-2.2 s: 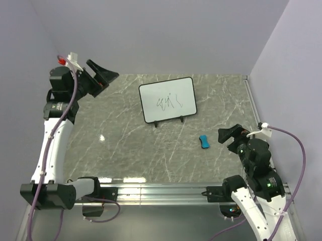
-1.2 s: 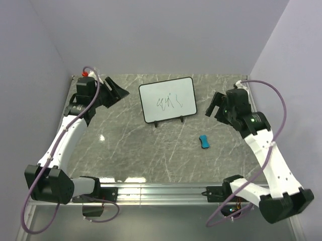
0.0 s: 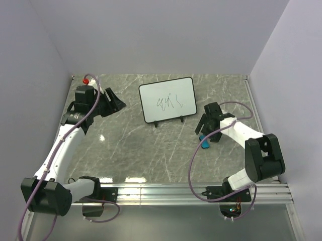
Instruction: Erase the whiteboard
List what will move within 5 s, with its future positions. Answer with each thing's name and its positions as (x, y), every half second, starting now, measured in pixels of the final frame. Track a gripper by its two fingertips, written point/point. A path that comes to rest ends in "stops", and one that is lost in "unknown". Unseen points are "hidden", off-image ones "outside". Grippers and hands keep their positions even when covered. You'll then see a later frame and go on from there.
blue eraser: (204, 142) (205, 143) (207, 144) (207, 143) (206, 142) (206, 141) (205, 140) (191, 122) (174, 110) (158, 103) (159, 101)
robot's left gripper: (116, 108)/(125, 104) (115, 112)/(124, 108) (115, 116)/(124, 111) (117, 116)/(125, 111) (128, 99)/(139, 95) (143, 87)/(150, 83) (148, 95)/(151, 92) (151, 97)/(151, 97) stops
robot's right gripper: (198, 134)/(210, 140) (200, 139)/(211, 143) (201, 142)/(209, 144) (204, 141)/(208, 143) (202, 139)/(206, 140) (204, 138)/(209, 140) (203, 138)/(207, 140) (191, 99)/(195, 100) (155, 90)/(159, 91) (155, 101)/(159, 102) (162, 114)/(166, 115)

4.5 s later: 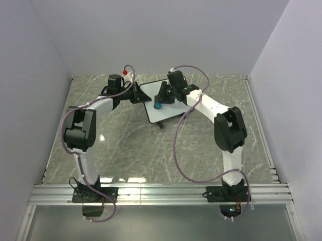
blue eraser: (158, 103) (159, 101) (162, 101) (168, 107) (174, 111) (176, 110) (178, 106) (172, 95) (177, 105) (171, 94) (177, 109)
robot's left gripper: (151, 100)/(151, 100) (151, 100)/(152, 100) (153, 100)/(153, 100) (154, 101)/(154, 101) (154, 102)/(154, 102) (154, 104)/(154, 104) (154, 105)/(155, 105) (155, 106)/(155, 106) (155, 106)/(155, 106) stops
robot's right gripper: (155, 101)/(159, 102) (162, 114)/(166, 115) (154, 89)/(158, 90) (169, 114)/(173, 114) (164, 94)/(168, 95) (169, 99)/(173, 100) (175, 103)/(179, 104) (167, 88)/(170, 90) (177, 110)/(181, 112) (165, 84)/(168, 86) (174, 107)/(177, 109)

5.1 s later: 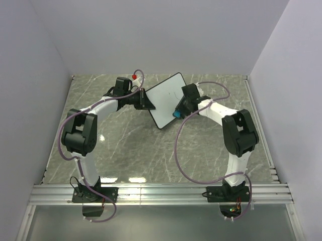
blue eraser: (179, 112) (172, 96) (177, 103) (175, 94) (180, 99) (182, 100) (180, 94) (183, 100) (178, 94) (188, 101) (202, 123)
robot's left gripper: (155, 108)/(155, 108) (156, 110)/(156, 110) (156, 110)/(156, 110) (156, 110)/(156, 110) (156, 110)/(156, 110) (156, 110)/(156, 110) (156, 110)/(156, 110) (156, 110)/(156, 110) (156, 109)/(156, 109) (156, 106)/(156, 106) (154, 100)/(155, 100)
robot's right gripper: (176, 110)/(179, 112) (167, 85)/(170, 88) (175, 104)/(178, 107) (174, 91)/(177, 94) (174, 93)/(177, 95) (183, 104)/(185, 106) (176, 88)/(179, 90) (183, 101)/(185, 104) (177, 89)/(179, 92) (187, 94)/(190, 97) (201, 120)/(205, 123)

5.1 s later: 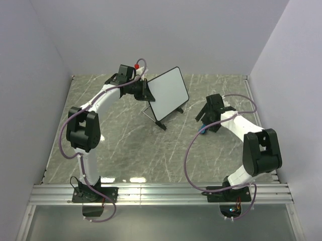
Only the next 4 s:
small whiteboard on stand: (168, 93) (158, 93) (158, 99) (158, 101) (157, 104) (155, 107) stops
robot's left gripper: (154, 100)/(154, 100) (148, 100)/(148, 100) (148, 111)/(149, 111) (151, 115)/(151, 115) (146, 125)/(149, 124) (139, 131)/(149, 130) (135, 107)/(151, 107) (128, 96)/(146, 96) (119, 90)/(138, 89)
robot's right gripper: (198, 121)/(209, 129) (198, 130)/(212, 138) (199, 133)/(213, 141) (200, 136)/(214, 144) (200, 137)/(214, 145) (201, 138)/(215, 146) (201, 127)/(215, 135) (200, 109)/(213, 116) (199, 113)/(211, 118)

